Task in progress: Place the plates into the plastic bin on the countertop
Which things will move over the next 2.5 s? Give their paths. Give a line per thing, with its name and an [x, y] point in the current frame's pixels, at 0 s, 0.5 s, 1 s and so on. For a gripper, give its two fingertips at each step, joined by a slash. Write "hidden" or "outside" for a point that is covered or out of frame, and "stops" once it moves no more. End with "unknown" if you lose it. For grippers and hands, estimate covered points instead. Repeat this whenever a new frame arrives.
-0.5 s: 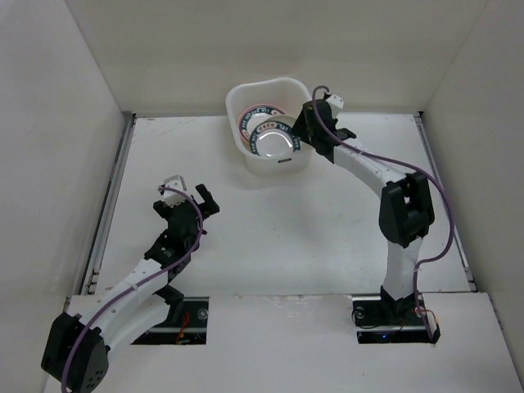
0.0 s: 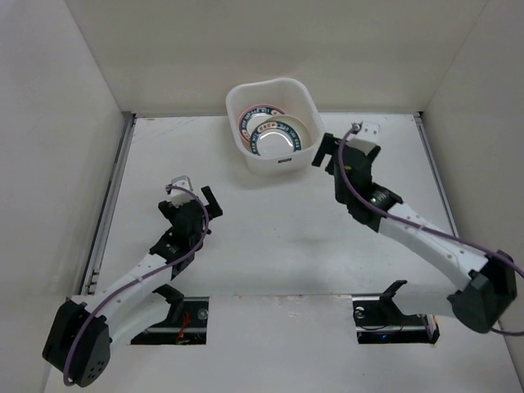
robot's left gripper: [183, 205]/[212, 196] [192, 207]/[221, 201] [178, 215]/[208, 205] stops
robot's right gripper: [324, 145]/[354, 152] [381, 188]/[408, 204] [389, 195]/[414, 213] stops

